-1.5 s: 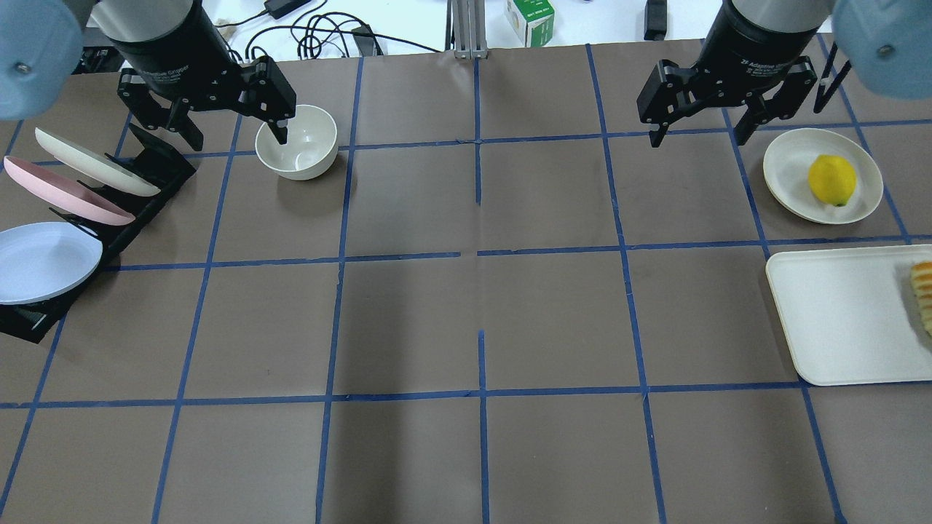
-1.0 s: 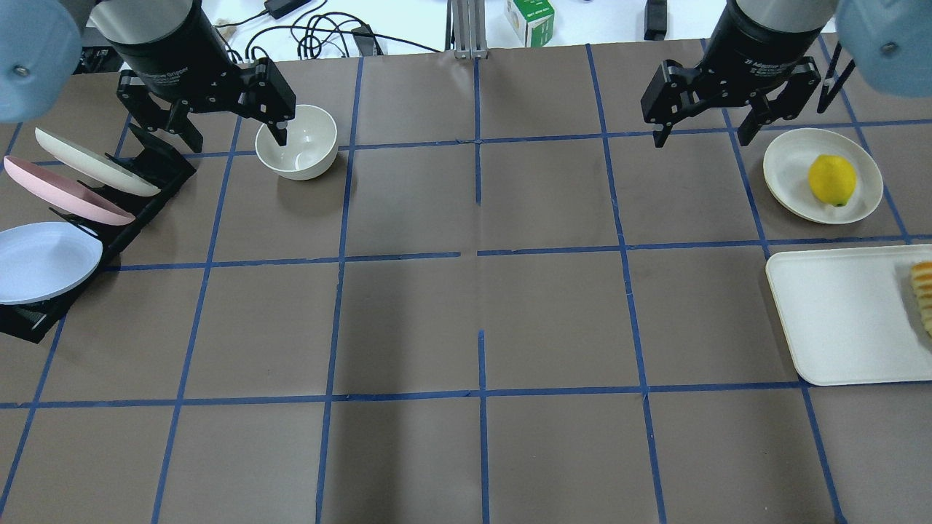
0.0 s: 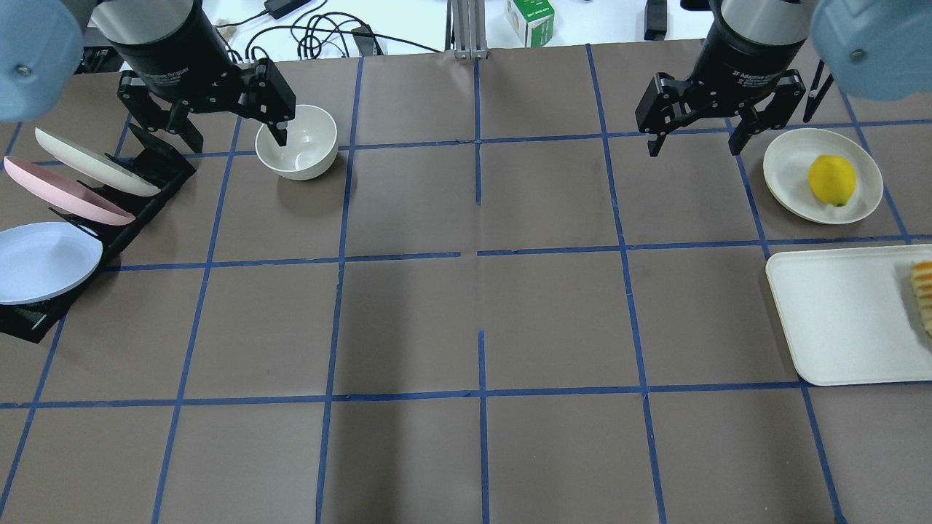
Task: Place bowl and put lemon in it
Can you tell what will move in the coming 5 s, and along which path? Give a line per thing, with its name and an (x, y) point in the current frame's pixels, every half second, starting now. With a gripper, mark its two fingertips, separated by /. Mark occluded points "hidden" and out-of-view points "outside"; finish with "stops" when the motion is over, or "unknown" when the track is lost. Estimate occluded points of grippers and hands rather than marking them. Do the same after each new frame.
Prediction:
robot's left gripper: (205, 146)/(281, 140) (204, 146)/(281, 140) (205, 145)/(281, 138) (204, 145)/(280, 138) (203, 145)/(279, 138) (202, 144)/(279, 138) (202, 144)/(279, 138) (204, 138)/(278, 131) (191, 120)/(251, 116) (227, 131)/(276, 126) (242, 146)/(283, 141)
robot's right gripper: (654, 151)/(729, 150) (654, 151)/(728, 150) (654, 151)/(727, 151) (661, 150)/(734, 151) (667, 147)/(741, 149) (662, 149)/(736, 149) (690, 146)/(762, 150) (755, 135)/(821, 136) (799, 133)/(863, 126) (830, 148)/(887, 140) (816, 166)/(869, 160)

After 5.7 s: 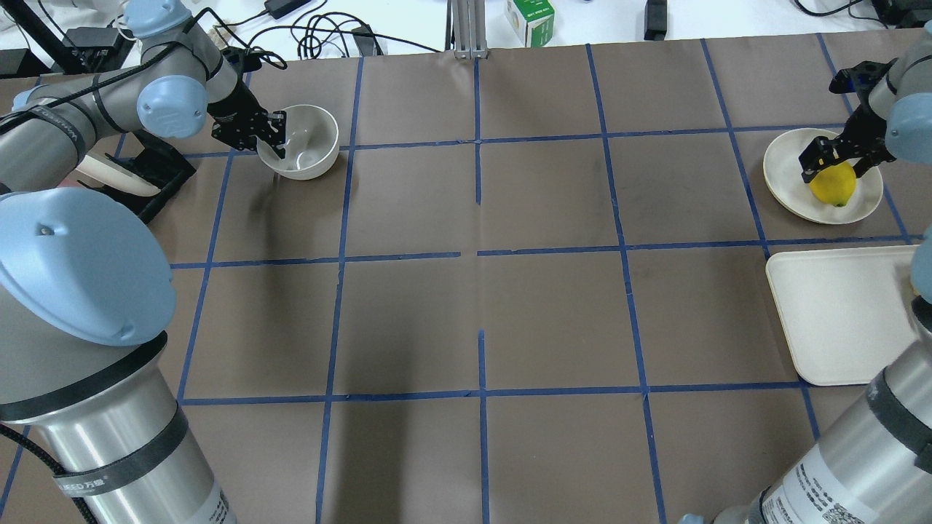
white bowl: (299, 143) (313, 140) (360, 151) (433, 189) (479, 225) (472, 229) stops
yellow lemon: (832, 180) (835, 178) (843, 170) (803, 156) (723, 147) (648, 158) (574, 178) (515, 198) (477, 216) (469, 229) (467, 235)
robot's left gripper: (269, 156)/(280, 154) (274, 150)/(274, 150) (346, 172)/(346, 172) (434, 220)/(434, 220) (439, 240)/(439, 240) (427, 238)/(439, 235) (371, 209)/(425, 199) (284, 168)/(351, 163) (247, 157)/(320, 152) (221, 172)/(296, 164) (219, 173)/(294, 165)
robot's right gripper: (810, 177)/(855, 172) (816, 176)/(851, 172) (824, 163)/(862, 159) (782, 142)/(823, 142) (693, 139)/(735, 142) (612, 155)/(654, 159) (554, 174)/(595, 176) (481, 195)/(520, 198) (455, 215)/(490, 218) (451, 217)/(492, 221) (456, 197)/(510, 202)

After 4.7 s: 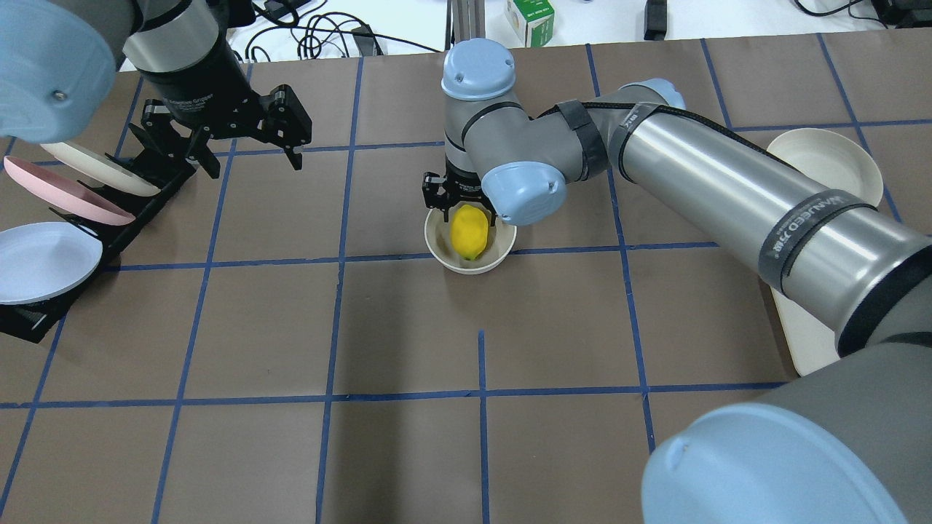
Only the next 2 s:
robot's right gripper: (449, 213)/(496, 218) (474, 179)/(533, 182) (567, 144)/(635, 152) (624, 148)/(698, 155) (637, 170)/(713, 177)

